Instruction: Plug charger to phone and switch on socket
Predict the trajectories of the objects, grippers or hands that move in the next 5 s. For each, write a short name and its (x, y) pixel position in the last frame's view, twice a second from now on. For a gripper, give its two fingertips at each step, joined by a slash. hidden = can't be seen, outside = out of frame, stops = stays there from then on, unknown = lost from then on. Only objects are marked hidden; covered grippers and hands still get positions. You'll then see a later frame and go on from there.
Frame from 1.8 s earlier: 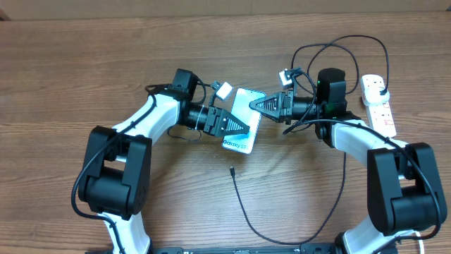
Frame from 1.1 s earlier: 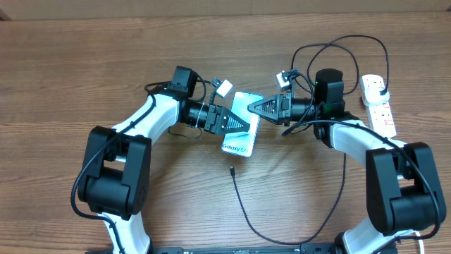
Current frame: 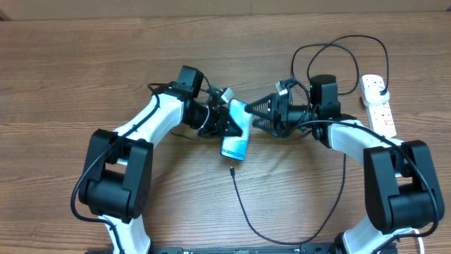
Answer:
Galaxy smartphone: (237, 130) (209, 121) (204, 113) (195, 108) stops
robot's left gripper: (238, 132)/(238, 132) (212, 122)/(212, 122) (207, 114)/(207, 114) (196, 110)/(196, 110) stops
robot's right gripper: (247, 112)/(254, 125) (258, 151)/(268, 160) (252, 164)/(268, 164) (230, 181)/(249, 175) (234, 190)/(258, 180) (244, 187)/(274, 176) (261, 174)/(293, 168) (250, 160)/(272, 158) (253, 156)/(265, 157) (256, 159)/(266, 160) (261, 160)/(261, 160)

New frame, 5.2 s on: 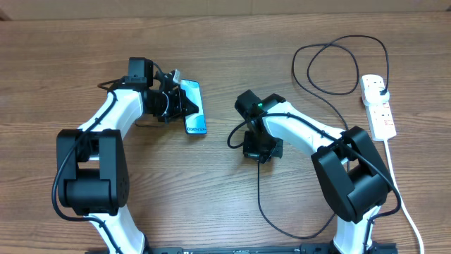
Galaxy smartphone: (193, 107) (196, 106) (191, 101) (186, 96) (184, 95) (184, 95) (184, 95) (185, 95) (185, 95) (185, 95) (188, 94)
black charger cable: (343, 123) (343, 119) (339, 119) (335, 120) stops
robot's left gripper: (197, 109)/(197, 109) (199, 108)/(200, 108) (192, 98)/(192, 98) stops
robot's right gripper: (261, 160)/(261, 160) (245, 154)/(245, 154) (207, 153)/(207, 153) (195, 150)/(195, 150) (193, 141)/(193, 141) (194, 140)/(194, 140) (194, 139)/(194, 139) (194, 138)/(194, 138) (194, 138)/(194, 138) (198, 136)/(198, 136) (198, 135)/(198, 135)

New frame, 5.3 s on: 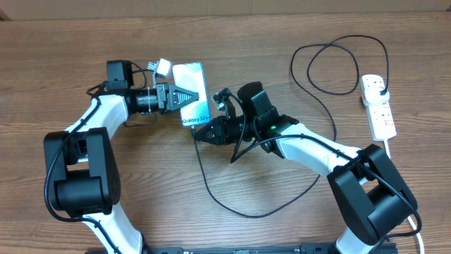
Galaxy smartphone: (191, 94) (188, 96) (176, 97) (170, 99) stops
black charger cable: (332, 120) (332, 120) (332, 120) (335, 119) (345, 114) (351, 110) stops
robot's left gripper: (198, 96)/(198, 96) (192, 96)/(192, 96) (179, 97)/(179, 97) (176, 100)/(176, 100) stops
robot's right gripper: (197, 136)/(197, 136) (211, 142)/(211, 142) (215, 140)/(229, 141) (205, 158)/(220, 156) (234, 174)/(234, 174) (277, 172)/(277, 172) (263, 170)/(287, 163) (265, 148)/(275, 147) (259, 150)/(269, 149) (262, 153)/(262, 153) (258, 155)/(266, 154)

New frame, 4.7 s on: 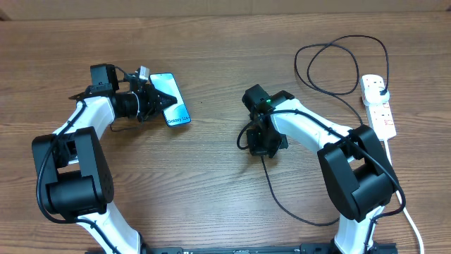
Galaxy smartphone: (170, 99) (170, 99) (170, 99) (172, 98) (175, 96) (178, 93) stops
black charger cable: (352, 109) (352, 109) (352, 109) (348, 111) (341, 115) (334, 119) stops
robot's left gripper: (175, 100)/(176, 100) (175, 100)/(176, 100) (175, 100)/(176, 100) (175, 100)/(175, 100) (183, 96)/(183, 96) (184, 95)/(184, 95) stops
robot's right gripper: (262, 154)/(263, 154) (257, 154)/(266, 153) (255, 153)/(263, 151) (257, 153)/(257, 153) (213, 153)/(213, 153) (187, 147)/(187, 147) (193, 134)/(193, 134) stops

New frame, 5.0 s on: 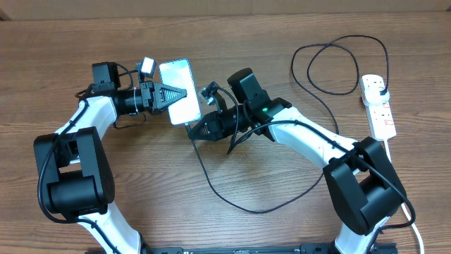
Galaxy smartphone: (180, 92) (179, 91) (179, 91) (178, 92) (177, 94) (176, 95) (176, 95) (176, 95) (176, 95) (177, 99) (171, 94)
black charger cable: (334, 119) (334, 119) (334, 119) (335, 119) (338, 117) (350, 111) (350, 111) (350, 111) (350, 111) (350, 111) (346, 114)
robot's left gripper: (186, 93)/(186, 93) (186, 93)/(186, 93) (186, 93)/(186, 93) (186, 93)/(186, 93) (183, 95)/(183, 95) (182, 96)/(182, 96) (182, 96)/(182, 96) (182, 96)/(182, 96) (182, 96)/(183, 96) (183, 103)/(184, 102) (175, 93)/(175, 92)
robot's right gripper: (192, 135)/(192, 135) (194, 133)/(194, 133) (193, 132)/(193, 132) (194, 132)/(194, 132) (220, 153)/(220, 153) (265, 158)/(266, 158) (263, 159)/(273, 157) (259, 166)/(275, 164) (260, 162)/(263, 162) (259, 164)/(259, 164) (232, 159)/(232, 159)

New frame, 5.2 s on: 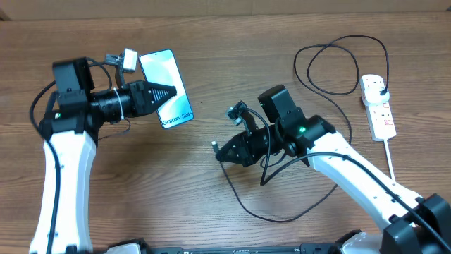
Galaxy smartphone: (166, 89) (178, 88) (190, 86) stops
black charger cable: (343, 116) (339, 117) (335, 119) stops
robot's left gripper: (174, 90)/(174, 90) (187, 93)/(187, 93) (199, 87)/(199, 87) stops
robot's right gripper: (218, 157)/(218, 157) (208, 157)/(208, 157) (205, 153)/(205, 153) (203, 147)/(203, 147) (204, 141)/(204, 141) (204, 140)/(204, 140) (205, 138)/(205, 138) stops

